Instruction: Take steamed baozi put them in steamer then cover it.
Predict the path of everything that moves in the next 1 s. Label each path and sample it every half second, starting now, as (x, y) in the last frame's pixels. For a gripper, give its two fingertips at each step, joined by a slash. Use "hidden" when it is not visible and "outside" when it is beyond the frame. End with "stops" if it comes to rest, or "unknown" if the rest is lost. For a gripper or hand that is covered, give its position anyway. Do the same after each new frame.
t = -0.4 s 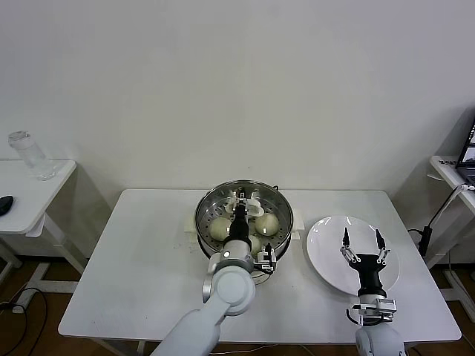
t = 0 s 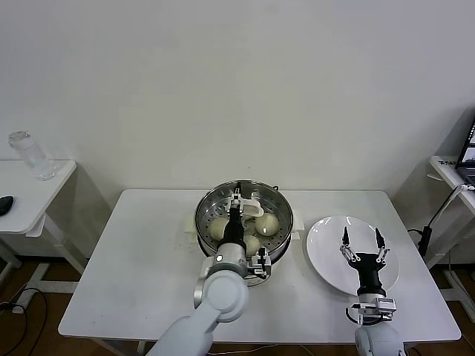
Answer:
robot's left gripper: (240, 186)/(241, 202) (230, 189)/(235, 213) (188, 177)/(206, 200)

